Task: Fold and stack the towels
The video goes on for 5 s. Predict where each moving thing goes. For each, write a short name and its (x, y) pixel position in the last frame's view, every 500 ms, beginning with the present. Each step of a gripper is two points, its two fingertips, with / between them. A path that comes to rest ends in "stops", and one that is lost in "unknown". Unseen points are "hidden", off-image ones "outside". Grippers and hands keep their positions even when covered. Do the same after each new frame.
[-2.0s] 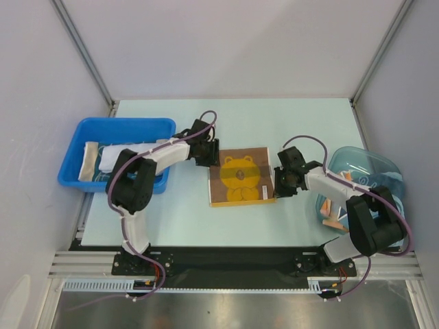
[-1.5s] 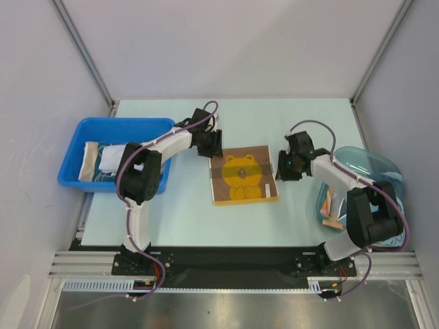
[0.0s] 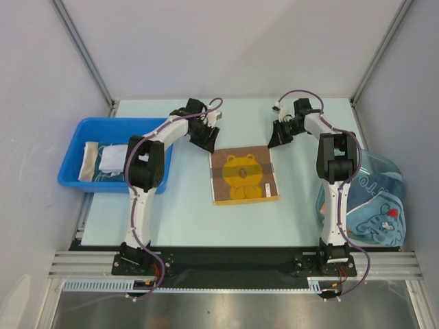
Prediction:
brown bear towel: (244, 175) (244, 175) (245, 174) (245, 174) (246, 173) (246, 166) (246, 159) (247, 166) (247, 170) stops
robot's left gripper: (204, 148)/(213, 152) (211, 146)/(217, 149) (210, 147)/(216, 151) (210, 148)/(216, 151) (214, 150)/(214, 150) (216, 142)/(216, 142) (215, 132)/(215, 132) (216, 151)/(216, 151) (215, 162)/(215, 162) (216, 174)/(216, 174) (215, 178)/(215, 178)
robot's right gripper: (269, 147)/(269, 147) (270, 147)/(270, 147) (271, 147)/(271, 147) (271, 146)/(271, 146) (271, 146)/(271, 146) (275, 139)/(275, 139) (278, 131)/(278, 131) (281, 145)/(281, 145) (280, 159)/(280, 159) (280, 168)/(280, 168) (280, 173)/(280, 173)

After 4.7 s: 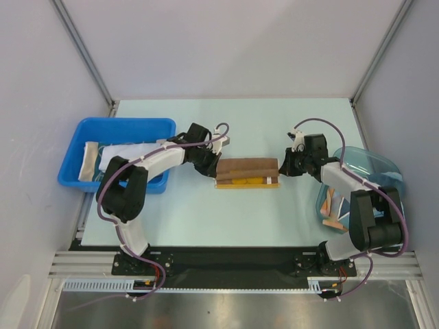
robot's left gripper: (216, 176)/(216, 176) (214, 179)/(216, 181) (214, 174)/(219, 178) (214, 186)/(219, 187) (212, 184)/(220, 185) (216, 184)/(220, 185) (218, 161)/(225, 161) (219, 167)/(226, 166) (208, 162)/(220, 162) (209, 178)/(222, 179) (214, 176)/(221, 176)
robot's right gripper: (280, 171)/(280, 171) (279, 176)/(284, 176) (273, 168)/(277, 169) (275, 181)/(279, 181) (275, 180)/(279, 181) (253, 174)/(255, 175) (259, 171)/(262, 171) (267, 168)/(269, 169) (273, 156)/(276, 157) (275, 162)/(276, 162) (275, 160)/(279, 161)

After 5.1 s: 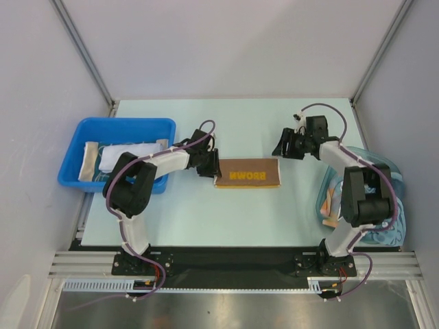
brown bear towel: (248, 173) (246, 173) (238, 173) (222, 171) (198, 162) (170, 151) (149, 153) (136, 159) (134, 159) stops
robot's left gripper: (214, 177)/(221, 176) (222, 175)/(222, 175) (207, 176)/(207, 176) (197, 168)/(197, 168) (177, 151)/(177, 151) (147, 136)/(147, 136) (117, 148)/(117, 148) (105, 153)/(106, 153) (98, 143)/(112, 141) (177, 138)/(200, 143) (185, 145)/(206, 149)
robot's right gripper: (273, 153)/(283, 156) (271, 139)/(289, 140) (272, 140)/(290, 141) (273, 140)/(291, 141) (275, 139)/(293, 140) (275, 139)/(293, 140) (271, 143)/(289, 145) (268, 139)/(286, 140) (273, 139)/(293, 142) (345, 157)/(363, 174) (351, 181)/(362, 197)

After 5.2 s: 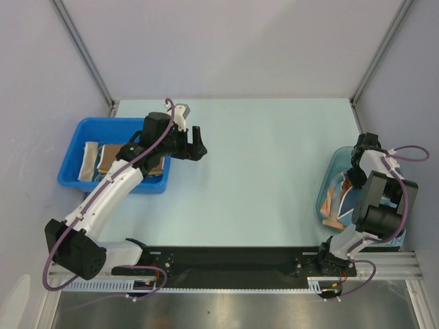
orange polka-dot striped towel: (342, 202) (345, 164) (277, 180) (218, 195) (226, 186) (226, 182) (222, 169) (208, 166) (201, 164) (203, 163) (207, 161)
blue cartoon towel: (374, 209) (369, 165) (288, 168) (218, 172) (226, 163) (232, 164) (257, 173) (253, 172) (249, 170) (291, 178) (350, 189)
robot's left gripper: (187, 147)/(206, 150) (185, 144)/(205, 146) (176, 133)/(198, 137) (184, 157)/(203, 160) (217, 182)/(232, 190) (233, 189)/(233, 189) (220, 165)/(220, 165) (205, 159)/(205, 159) (200, 154)/(200, 154) (203, 151)/(203, 151) (210, 149)/(210, 149)
robot's right gripper: (357, 188)/(357, 188) (366, 131)/(366, 131) (258, 113)/(258, 113) (263, 185)/(263, 185) (254, 158)/(254, 158) (261, 149)/(263, 149) (295, 122)/(300, 125) (261, 167)/(279, 168) (269, 170)/(269, 170) (323, 120)/(323, 120) (379, 154)/(379, 154)

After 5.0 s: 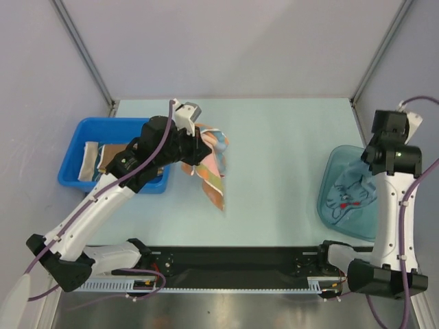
orange polka-dot striped towel: (207, 161) (221, 173) (230, 180) (230, 181) (236, 176) (238, 179) (239, 183) stops
blue cartoon towel: (354, 190) (351, 202) stops
robot's left gripper: (210, 149)/(210, 149) (226, 154)/(232, 156) (212, 161)/(225, 164) (218, 166)/(229, 171) (221, 151)/(221, 151) (211, 142)/(211, 142) (212, 136)/(212, 136) (234, 134)/(234, 134) (238, 137)/(238, 137) stops
robot's right gripper: (378, 160)/(378, 160) (341, 140)/(362, 151) (256, 154)/(266, 154) (245, 161)/(253, 160) (255, 160)/(255, 160) (257, 184)/(269, 183) (240, 157)/(246, 155) (238, 150)/(247, 143) (238, 148)/(241, 139) (235, 150)/(238, 139) (239, 149)/(243, 135)

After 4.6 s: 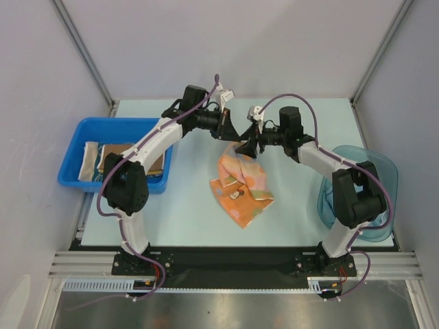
orange polka-dot striped towel: (241, 184) (241, 183) (242, 181) (243, 180) (243, 180) (243, 180) (243, 178) (245, 153) (248, 160) (246, 151) (247, 141)
robot's left gripper: (241, 140)/(241, 140) (240, 140)/(240, 140) (229, 129)/(237, 132) (220, 154)/(228, 156) (222, 168)/(230, 171) (221, 171)/(227, 173) (225, 174)/(225, 174) (213, 125)/(213, 125) (202, 116)/(202, 116) (215, 98)/(215, 98) (216, 92)/(216, 92)
robot's right gripper: (236, 150)/(239, 139) (237, 149)/(241, 136) (241, 142)/(241, 142) (254, 137)/(254, 137) (254, 137)/(254, 137) (254, 138)/(254, 138) (254, 138)/(254, 138) (281, 108)/(281, 108) (289, 116)/(289, 116) (275, 93)/(275, 93) (274, 90)/(274, 90)

